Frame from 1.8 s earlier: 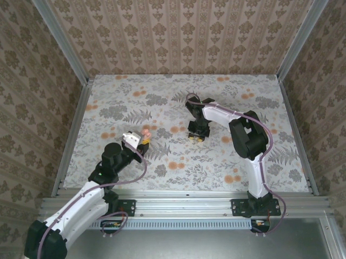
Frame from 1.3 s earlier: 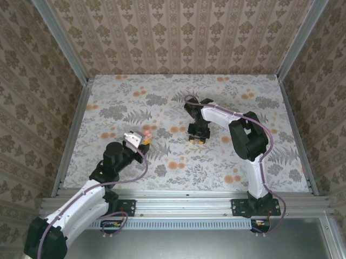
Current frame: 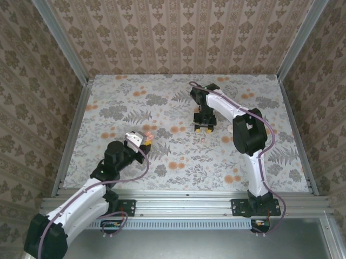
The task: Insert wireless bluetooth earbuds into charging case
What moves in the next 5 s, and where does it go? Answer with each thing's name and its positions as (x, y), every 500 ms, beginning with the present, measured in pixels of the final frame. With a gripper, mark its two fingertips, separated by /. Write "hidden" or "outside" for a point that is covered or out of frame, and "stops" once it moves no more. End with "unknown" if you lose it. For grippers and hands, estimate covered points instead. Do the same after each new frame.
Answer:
pink charging case: (149, 137) (149, 137) (149, 137) (149, 137) (149, 137) (151, 139) (154, 139) (157, 140) stops
robot's left gripper: (147, 139)/(150, 141) (147, 139)/(150, 140) (147, 139)/(150, 140) (147, 139)/(150, 140) (148, 140)/(150, 141) (150, 141)/(153, 142) (153, 142)/(156, 143) (158, 141)/(160, 143) (161, 142)/(163, 144) stops
robot's right gripper: (198, 132)/(205, 133) (200, 139)/(206, 140) (199, 141)/(204, 142) (200, 142)/(204, 142) (201, 142)/(204, 142) (198, 141)/(201, 141) (192, 141)/(195, 141) (186, 136)/(189, 135) (173, 132)/(175, 131) (166, 133)/(169, 131) (164, 136)/(166, 133)

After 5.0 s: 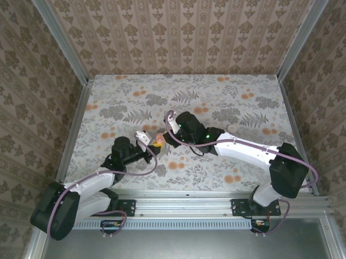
pink charging case: (159, 139) (159, 138) (158, 138) (158, 137) (157, 137) (157, 137) (151, 135) (138, 133) (132, 135) stops
robot's left gripper: (161, 141)/(163, 143) (160, 140)/(162, 142) (160, 140)/(162, 142) (159, 139)/(161, 141) (159, 139)/(161, 141) (159, 139)/(161, 141) (152, 136)/(155, 138) (137, 136)/(139, 136) (133, 138)/(136, 138) stops
robot's right gripper: (164, 136)/(166, 133) (161, 138)/(164, 136) (160, 139)/(163, 136) (159, 138)/(163, 134) (158, 137)/(164, 133) (159, 130)/(165, 126) (171, 133)/(177, 132) (169, 137)/(176, 136) (158, 138)/(163, 137) (156, 142)/(161, 140) (170, 147)/(175, 145)

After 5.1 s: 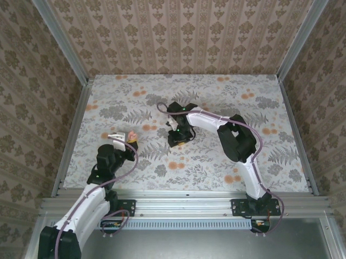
robot's right gripper: (172, 147)/(177, 145) (174, 145)/(180, 144) (176, 142)/(180, 137) (169, 145)/(173, 141) (170, 150)/(175, 146) (177, 156)/(184, 152) (179, 147)/(182, 141) (178, 151)/(177, 142) (174, 152)/(172, 144) (175, 156)/(173, 149) (179, 162)/(177, 156)

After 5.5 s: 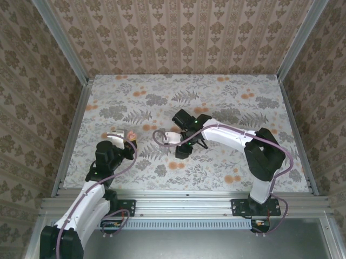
pink charging case: (131, 135) (131, 135) (132, 136) (132, 136) (132, 136) (132, 136) (139, 135) (153, 133) (162, 129) (164, 127) (165, 125)
robot's left gripper: (132, 139)/(134, 139) (132, 138)/(134, 139) (132, 138)/(135, 139) (132, 139)/(135, 139) (132, 139)/(135, 139) (132, 139)/(135, 139) (139, 136)/(142, 137) (155, 136)/(157, 137) (163, 131)/(165, 133) (165, 129)/(167, 131) (167, 126)/(169, 128)
robot's right gripper: (177, 156)/(177, 149) (183, 155)/(184, 148) (183, 151)/(180, 144) (181, 154)/(178, 148) (180, 155)/(177, 151) (180, 155)/(178, 152) (176, 147)/(175, 144) (174, 135)/(175, 132) (175, 127)/(175, 124) (172, 122)/(172, 120) (170, 123)/(171, 121)

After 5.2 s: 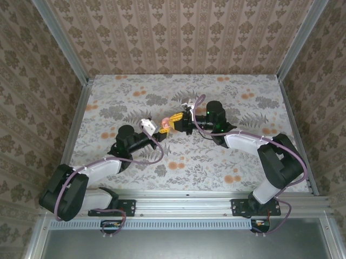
pink charging case: (166, 124) (165, 123) (165, 123) (164, 122) (164, 121) (164, 121) (164, 120) (167, 123) (170, 125) (172, 127) (173, 127)
robot's right gripper: (169, 123)/(170, 121) (168, 120)/(169, 118) (167, 120)/(168, 118) (166, 120)/(167, 118) (166, 119)/(167, 117) (165, 121)/(166, 118) (167, 122)/(170, 115) (179, 130)/(183, 117) (177, 135)/(179, 122) (173, 137)/(173, 123) (180, 136)/(181, 123)

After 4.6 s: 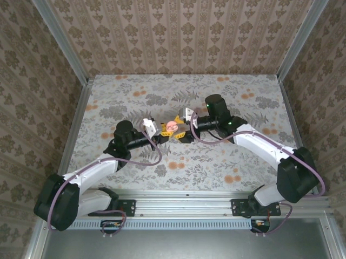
pink charging case: (172, 127) (174, 127) (179, 127) (181, 130) stops
robot's left gripper: (171, 128)/(173, 131) (173, 127)/(174, 129) (178, 128)/(179, 128) (184, 131)/(186, 130) (185, 134)/(187, 132) (182, 136)/(188, 133) (162, 137)/(177, 130) (102, 128)/(122, 120) (92, 140)/(111, 135) (102, 130)/(121, 128) (100, 122)/(119, 120)
robot's right gripper: (174, 137)/(174, 124) (182, 135)/(184, 122) (195, 123)/(204, 119) (206, 127)/(215, 127) (207, 130)/(217, 130) (207, 130)/(217, 131) (210, 129)/(220, 129) (233, 119)/(252, 122) (238, 122)/(258, 123) (230, 122)/(248, 121) (229, 121)/(247, 120)

